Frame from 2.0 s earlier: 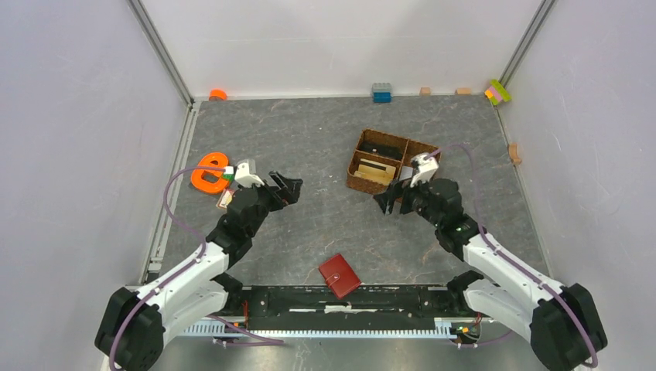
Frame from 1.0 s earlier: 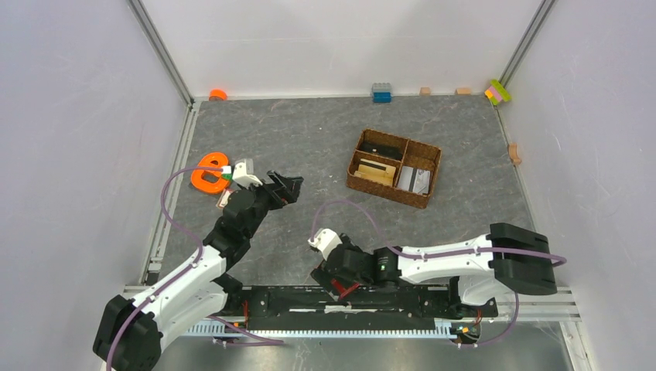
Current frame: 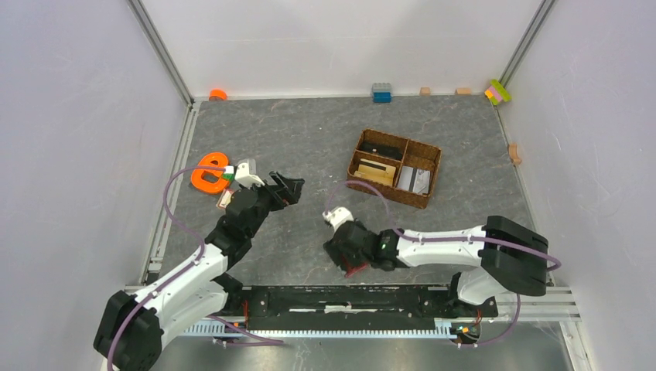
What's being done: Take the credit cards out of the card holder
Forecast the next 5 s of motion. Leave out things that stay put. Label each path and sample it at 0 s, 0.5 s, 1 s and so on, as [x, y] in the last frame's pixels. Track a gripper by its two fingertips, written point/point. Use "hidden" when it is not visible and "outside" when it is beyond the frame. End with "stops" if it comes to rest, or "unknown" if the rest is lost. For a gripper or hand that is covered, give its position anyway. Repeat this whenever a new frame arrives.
red card holder: [352, 256] [353, 229] [352, 223] [348, 224] [347, 225] [348, 226] [347, 226] [340, 221] [342, 220] [347, 220] [349, 219]
robot's left gripper: [281, 185]/[301, 179] [294, 197]/[314, 192] [314, 197]/[329, 193] [316, 206]/[331, 203] [315, 213]/[332, 210] [329, 214]/[340, 212] [337, 213]/[337, 213] [334, 207]/[334, 207] [335, 204]/[335, 204] [343, 206]/[343, 206] [343, 207]/[343, 207]
robot's right gripper: [337, 261]/[356, 246] [331, 217]/[355, 204] [353, 212]/[370, 207] [353, 220]/[362, 217] [356, 218]/[356, 218] [349, 221]/[360, 218] [346, 221]/[361, 216] [350, 214]/[369, 206] [347, 218]/[362, 206] stops

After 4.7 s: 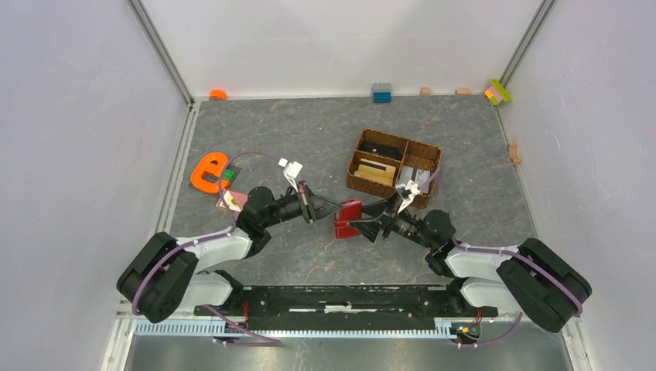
robot's left gripper: [343, 206]/[343, 206] [343, 208]/[343, 208] [336, 200]/[337, 201] [328, 208]/[347, 211] [337, 210]/[358, 217] [331, 207]/[342, 209] [326, 205]/[339, 209] [325, 205]/[340, 209] [331, 213]/[343, 216] [336, 213]/[336, 213] [337, 215]/[337, 215]
robot's right gripper: [350, 222]/[359, 208] [351, 220]/[360, 206] [356, 216]/[357, 214] [360, 211]/[362, 210] [358, 212]/[360, 211] [362, 210]/[363, 209] [364, 210]/[365, 209] [364, 209]/[365, 208] [362, 207]/[364, 206] [359, 211]/[363, 209] [354, 211]/[374, 205]

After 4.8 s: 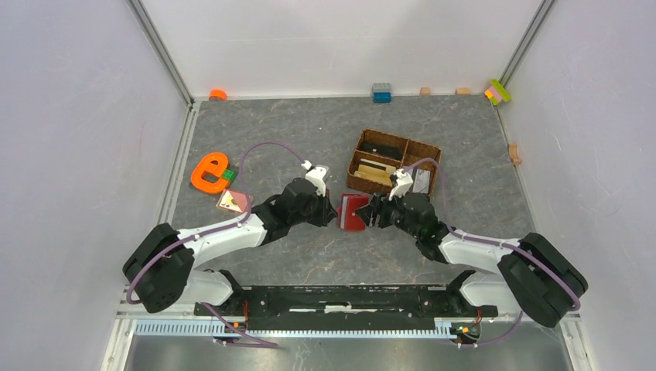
red card holder: [354, 212] [348, 210] [346, 205] [341, 216] [329, 207] [328, 207] [326, 207] [326, 208] [326, 209] [325, 211] [321, 212]
robot's left gripper: [336, 213]/[336, 213] [339, 217]/[339, 217] [339, 212]/[339, 212] [334, 211]/[334, 211] [316, 202]/[317, 202] [312, 203]/[312, 203] [306, 203]/[306, 203] [306, 204]/[306, 204] [296, 205]/[321, 206] [296, 208]/[319, 206] [305, 210]/[311, 209]
robot's right gripper: [357, 210]/[370, 206] [354, 211]/[374, 204] [356, 211]/[369, 206] [353, 214]/[364, 209] [330, 229]/[340, 217] [343, 215]/[357, 204] [338, 217]/[349, 211] [334, 211]/[335, 210] [327, 214]/[327, 214] [319, 220]/[319, 219] [315, 223]/[320, 217]

